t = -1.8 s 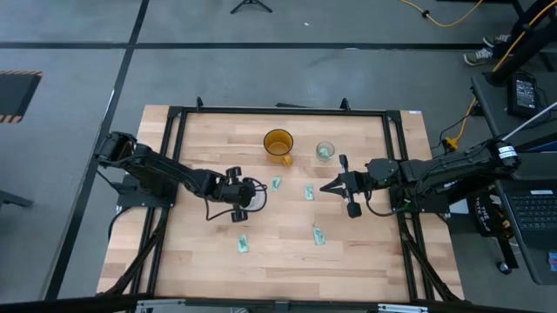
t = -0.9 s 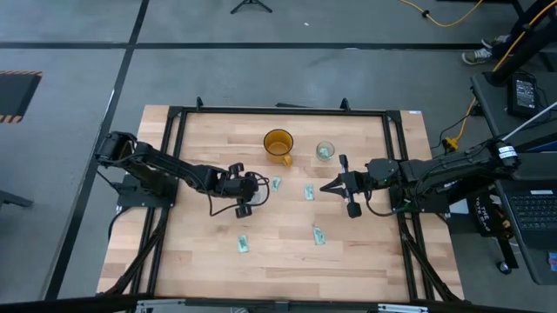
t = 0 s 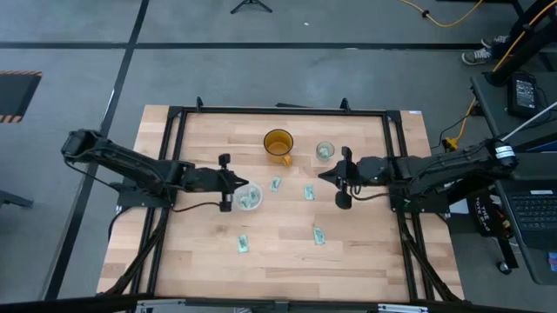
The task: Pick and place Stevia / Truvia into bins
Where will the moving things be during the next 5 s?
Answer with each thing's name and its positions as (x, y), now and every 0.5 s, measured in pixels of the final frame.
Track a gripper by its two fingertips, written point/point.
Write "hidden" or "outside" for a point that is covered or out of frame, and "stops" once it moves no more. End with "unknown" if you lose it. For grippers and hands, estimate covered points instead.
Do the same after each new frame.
robot's left gripper: (249, 182)/(249, 182) (236, 184)/(236, 184) stops
robot's right gripper: (319, 177)/(319, 177) (314, 184)/(314, 183) (313, 200)/(314, 192) (312, 203)/(314, 191) (311, 202)/(312, 193) (312, 197)/(312, 197) (313, 196)/(313, 196) (310, 192)/(310, 191) (306, 199)/(307, 190) (307, 201)/(308, 195) (311, 196)/(311, 196)

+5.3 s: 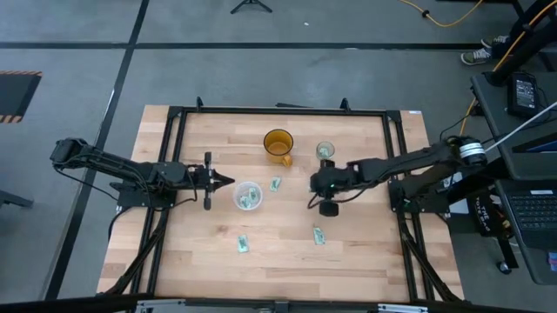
green sweetener packet: hidden (319, 173) (326, 155) (325, 147) (326, 149) hidden hidden hidden hidden (323, 150) (323, 150)
robot's left gripper: (235, 181)/(235, 181) (235, 180)/(235, 180) (234, 175)/(234, 175) (234, 170)/(234, 170) stops
robot's right gripper: (312, 191)/(312, 190) (318, 176)/(318, 175) (328, 159)/(328, 159) (328, 155)/(328, 155) (328, 154)/(328, 154) (327, 154)/(327, 154) (325, 155)/(325, 154) (326, 151)/(327, 148) (332, 145)/(332, 145) (338, 177)/(338, 177) (335, 209)/(335, 208)

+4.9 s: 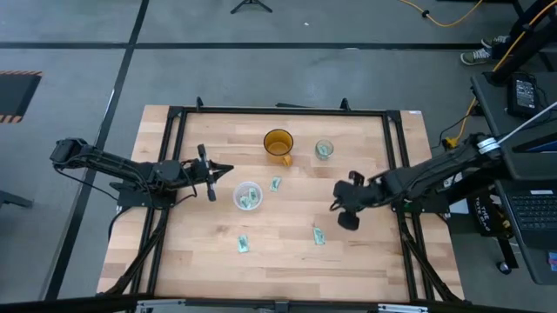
green sweetener packet: (319, 236) hidden hidden hidden hidden hidden hidden hidden (324, 188) (322, 168) (321, 154)
robot's right gripper: (336, 203)/(336, 203) (325, 233)/(325, 233) (324, 241)/(325, 240) (319, 242)/(324, 233) (318, 241)/(323, 232) (321, 236)/(322, 234) (319, 224)/(319, 223) (320, 211)/(320, 211) (325, 190)/(325, 189) (320, 169)/(320, 169) (320, 153)/(320, 153)

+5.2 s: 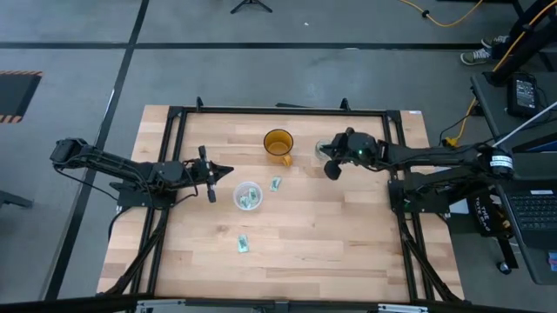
robot's left gripper: (234, 168)/(234, 169) (234, 168)/(234, 169) (234, 167)/(234, 168) (234, 167)/(234, 167) (234, 167)/(234, 167) (234, 167)/(234, 167) (234, 167)/(234, 167) (232, 163)/(233, 164) (235, 173)/(235, 174) (249, 187)/(249, 187) (253, 210)/(253, 210)
robot's right gripper: (320, 149)/(321, 148) (330, 144)/(330, 144) (327, 145)/(327, 145) (325, 150)/(326, 150) (327, 152)/(327, 152) (325, 153)/(327, 149) (326, 148)/(328, 144) (325, 143)/(325, 142) (319, 168)/(319, 167) (318, 172)/(318, 172) (318, 187)/(318, 186)

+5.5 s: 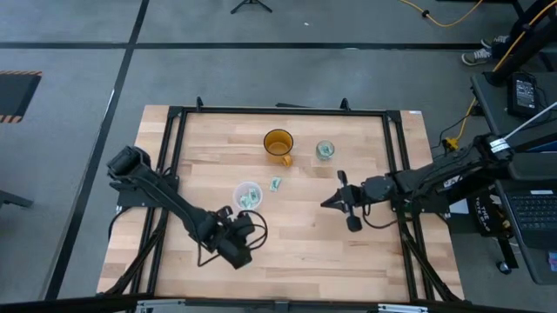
robot's left gripper: (245, 236)/(245, 236) (242, 237)/(244, 242) (240, 236)/(244, 244) (240, 246)/(240, 246) (246, 235)/(246, 236) (246, 222)/(246, 222) (249, 197)/(249, 197) (250, 193)/(250, 193) (249, 194)/(249, 195) (254, 192)/(256, 196) (274, 175)/(277, 179)

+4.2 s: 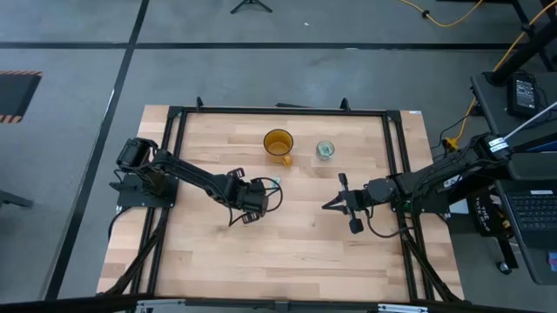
robot's left gripper: (251, 193)/(251, 195) (265, 186)/(266, 191) (274, 171)/(278, 176) (276, 176)/(280, 181) (274, 183)/(278, 188) (273, 188)/(274, 188) (281, 189)/(281, 189) (268, 189)/(268, 189) (257, 187)/(257, 187) (252, 188)/(252, 188) (248, 200)/(248, 200)

